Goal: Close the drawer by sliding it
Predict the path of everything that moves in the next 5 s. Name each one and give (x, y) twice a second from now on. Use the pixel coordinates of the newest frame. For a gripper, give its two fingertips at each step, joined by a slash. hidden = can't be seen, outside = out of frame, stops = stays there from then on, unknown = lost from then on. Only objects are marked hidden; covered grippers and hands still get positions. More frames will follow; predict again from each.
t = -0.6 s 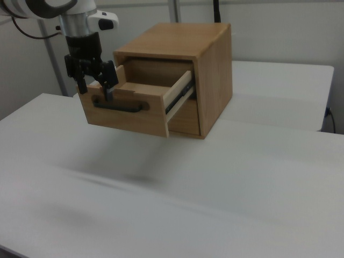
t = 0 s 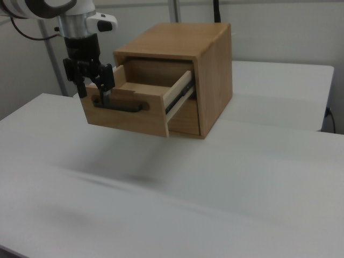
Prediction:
wooden drawer with black handle: (137, 101) (138, 99) (139, 98) (140, 97) (141, 96) (142, 94) (144, 93) (145, 91) (147, 90) stops
gripper: (106, 103)/(86, 98) (99, 107)/(93, 105) (108, 120)/(107, 119) (117, 116)/(116, 116) (116, 116)/(116, 116) (118, 116)/(118, 116) (122, 111)/(122, 111) (122, 111)/(122, 111) (123, 109)/(123, 109) (130, 101)/(130, 101) (138, 96)/(138, 96)

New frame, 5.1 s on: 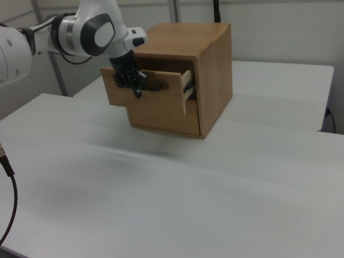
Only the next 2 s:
wooden drawer with black handle: (149, 87) (154, 82) (157, 79) stops
gripper: (139, 97)/(139, 97) (148, 88)/(148, 88) (156, 82)/(156, 82) (156, 82)/(156, 82) (140, 89)/(135, 88)

